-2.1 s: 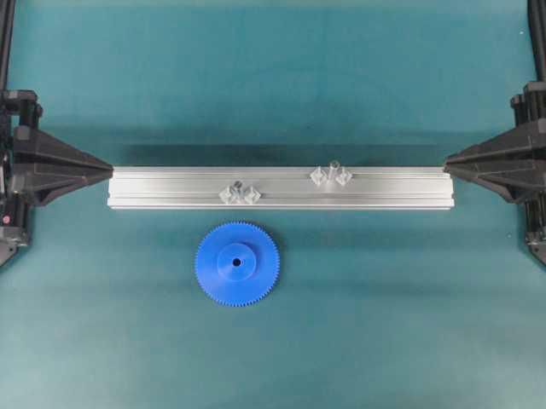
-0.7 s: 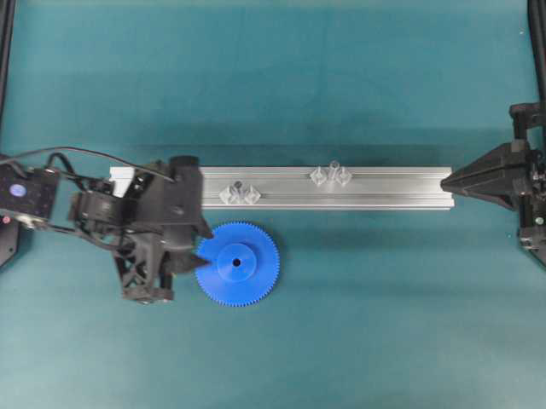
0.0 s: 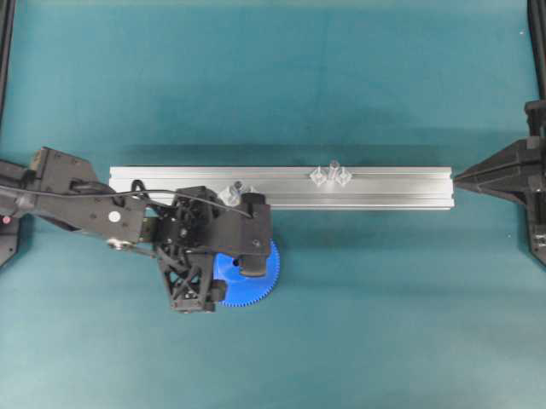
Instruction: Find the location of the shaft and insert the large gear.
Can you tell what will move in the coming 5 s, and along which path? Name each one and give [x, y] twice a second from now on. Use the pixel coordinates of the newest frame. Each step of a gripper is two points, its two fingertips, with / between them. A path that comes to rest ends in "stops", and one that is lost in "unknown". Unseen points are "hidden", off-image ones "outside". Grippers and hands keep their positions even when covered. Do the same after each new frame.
large blue gear: [237, 263] [237, 263] [237, 263] [237, 263] [237, 263] [237, 263] [244, 261] [265, 243] [293, 215] [320, 186] [335, 170]
left gripper: [237, 236]/[234, 273] [239, 233]/[234, 274] [240, 239]/[235, 280] [240, 242]/[235, 281] [240, 243]/[235, 281] [239, 243]/[235, 282] [246, 241]/[242, 279] [267, 222]/[262, 261] [293, 194]/[289, 232] [319, 165]/[315, 204] [334, 148]/[330, 187]
right gripper: [453, 178]/[453, 183] [459, 177]/[459, 182] [463, 177]/[463, 182] [463, 177]/[463, 182] [463, 177]/[463, 182] [463, 177]/[463, 182] [463, 177]/[463, 182] [464, 176]/[464, 181] [466, 175]/[466, 180] stops

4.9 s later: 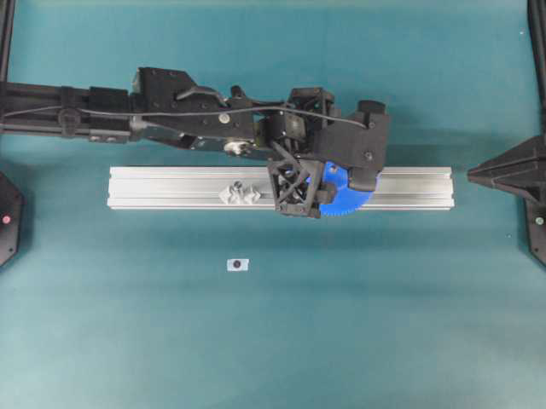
left gripper: [334, 150]/[329, 188] [335, 141]/[332, 180] [337, 141]/[334, 180] [338, 141]/[334, 180] [338, 141]/[334, 180] [336, 146]/[333, 194] [335, 151]/[331, 208] [315, 153]/[313, 210] [292, 154]/[292, 209] [266, 153]/[267, 208] [236, 149]/[237, 205]

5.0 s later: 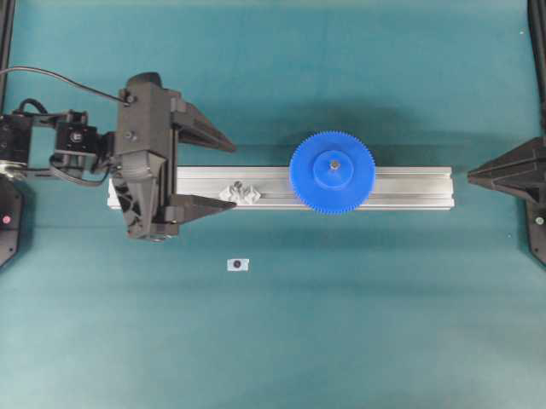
left gripper: [235, 149]/[236, 204] [229, 147]/[230, 203] stops

